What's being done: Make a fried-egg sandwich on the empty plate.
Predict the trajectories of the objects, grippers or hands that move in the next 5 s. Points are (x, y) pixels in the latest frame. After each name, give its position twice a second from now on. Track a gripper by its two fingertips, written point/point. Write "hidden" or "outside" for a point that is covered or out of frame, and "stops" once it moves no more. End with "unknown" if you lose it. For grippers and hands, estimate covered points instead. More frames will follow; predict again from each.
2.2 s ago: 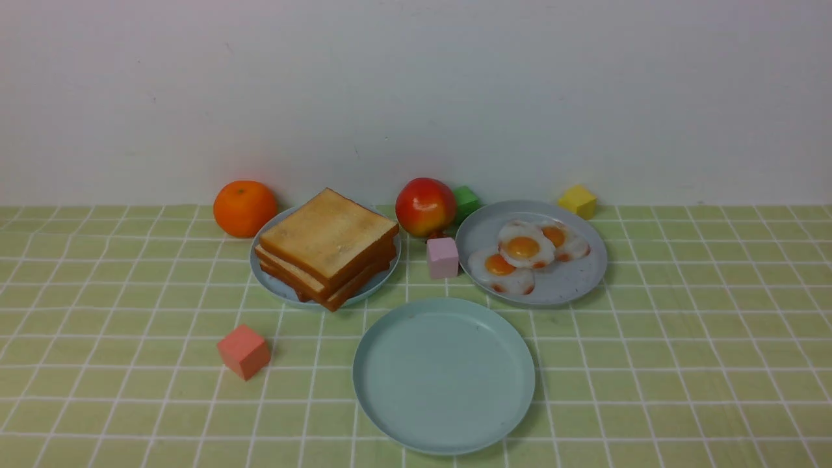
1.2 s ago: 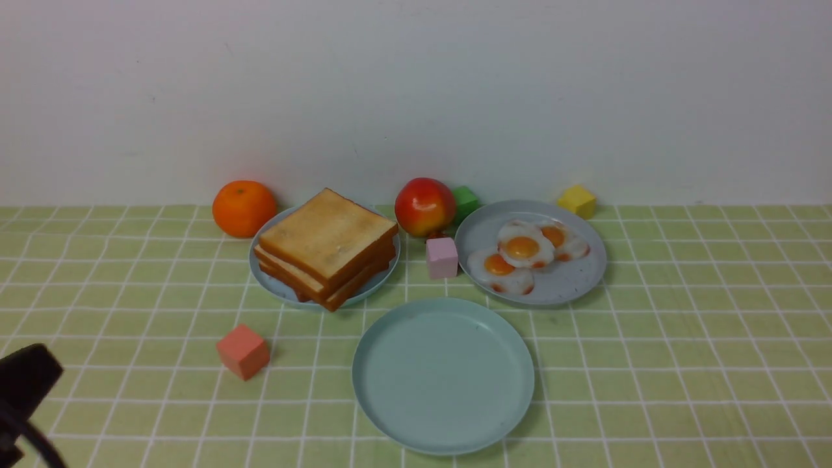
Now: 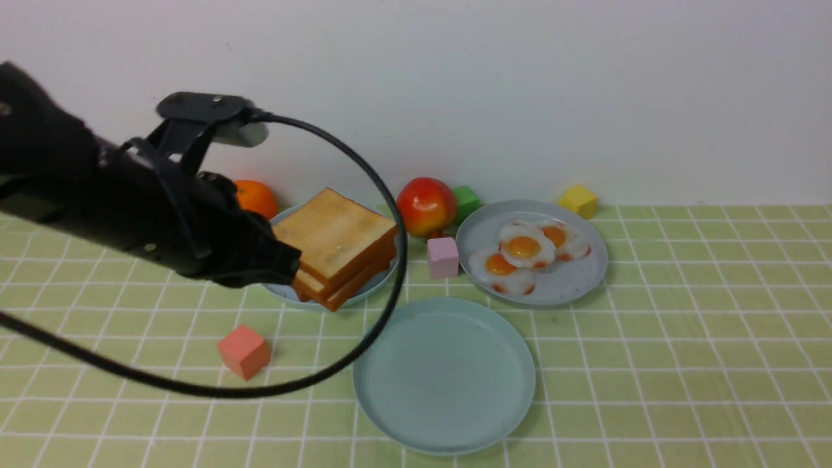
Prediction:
toast slice: (328, 235) (328, 235) (328, 235) (327, 235) (348, 247) (407, 276) (447, 333) (448, 356) stops
robot's left gripper: (289, 273)/(291, 273) (341, 249)/(344, 250) (328, 238)/(361, 254) (328, 253)/(358, 270) (330, 228)/(343, 235) (417, 285)/(428, 295) (455, 350)/(465, 361) (437, 349)/(463, 382) (463, 267)/(483, 280) (264, 319)/(264, 319) (192, 357)/(192, 357)
robot's right gripper: outside outside outside outside outside outside outside outside (829, 327)/outside (643, 283)/(659, 281) (565, 269)/(572, 243)

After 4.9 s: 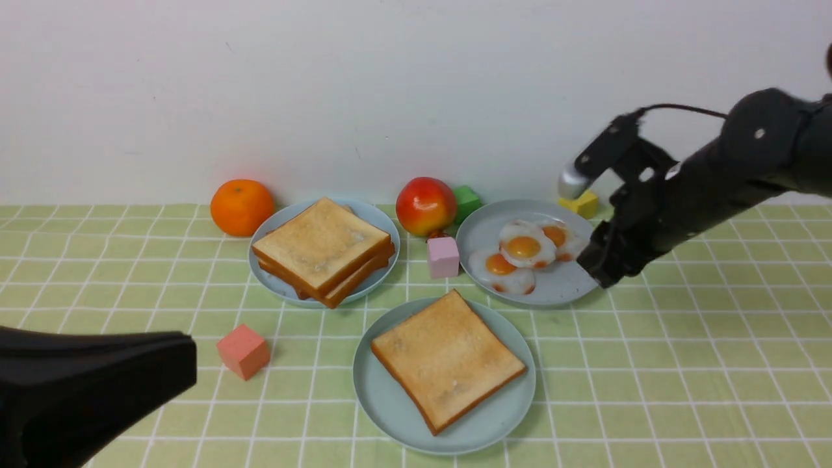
fried egg: (525, 246) (525, 246) (525, 246) (524, 235) (523, 218) (473, 160) (460, 307) hidden hidden hidden hidden
robot's left gripper: (191, 357)/(191, 357) (192, 354)/(192, 354) (190, 350)/(190, 350) (190, 350)/(190, 350) (188, 351)/(188, 351) (154, 351)/(154, 351) (116, 369)/(116, 369) stops
robot's right gripper: (580, 267)/(593, 248) (538, 285)/(534, 240) (545, 284)/(539, 239) (544, 270)/(540, 241) (544, 247)/(543, 239) (498, 180)/(501, 170) (508, 399)/(511, 388) (486, 355)/(490, 344) (461, 342)/(463, 332) (456, 340)/(458, 330) (463, 388)/(478, 332)

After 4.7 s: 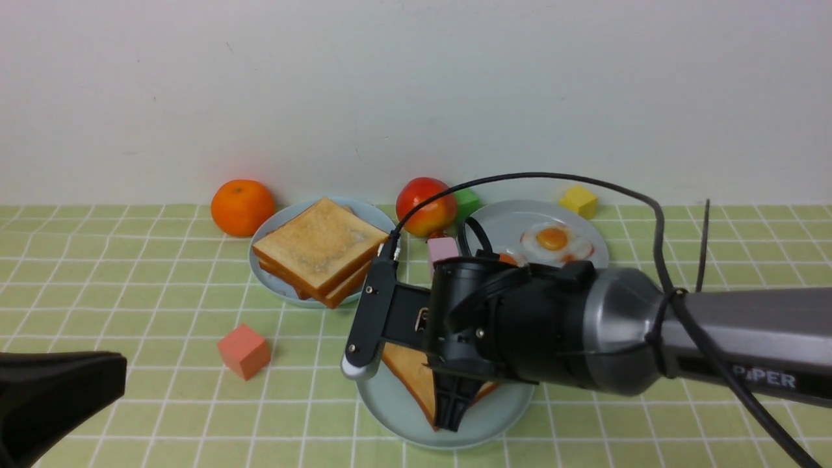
toast slice: (322, 246) (322, 246) (322, 246) (322, 246) (322, 246) (322, 247) (320, 233) (374, 268) (438, 328) (455, 352) (454, 357)
robot's left gripper: (115, 371)/(118, 372) (116, 374)/(120, 376) (245, 430)/(245, 430) (351, 263)/(351, 263) (324, 250)/(342, 258) (312, 255)/(346, 277) (332, 263)/(338, 268) (387, 234)/(391, 237) (458, 353)/(461, 358) (465, 379)/(468, 384) (456, 362)/(480, 392)
robot's right gripper: (458, 351)/(463, 333) (456, 405)/(475, 332) (566, 339)/(605, 282) outside outside outside outside outside outside outside outside

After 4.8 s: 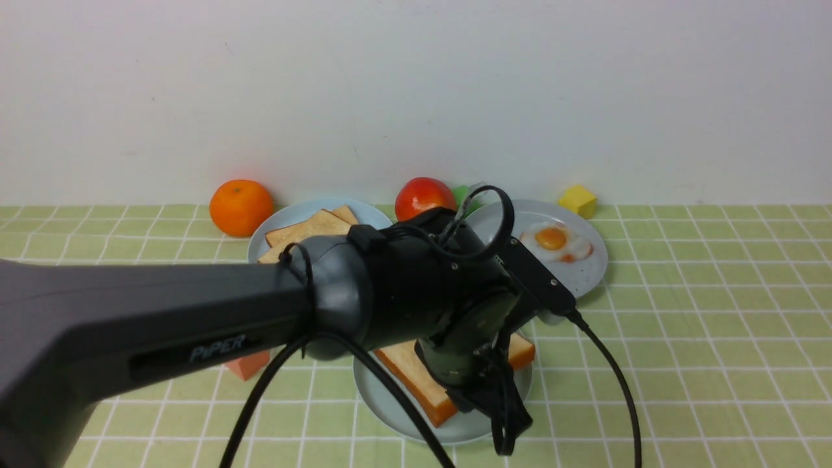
robot's left gripper: (459, 371)/(475, 392) (455, 306)/(483, 337) (253, 263)/(253, 263) (208, 424)/(208, 424) (208, 424)/(208, 424) (208, 424)/(208, 424) (209, 424)/(209, 424) (209, 423)/(209, 424) (208, 423)/(209, 424) (208, 422)/(209, 424) (143, 377)/(145, 378)

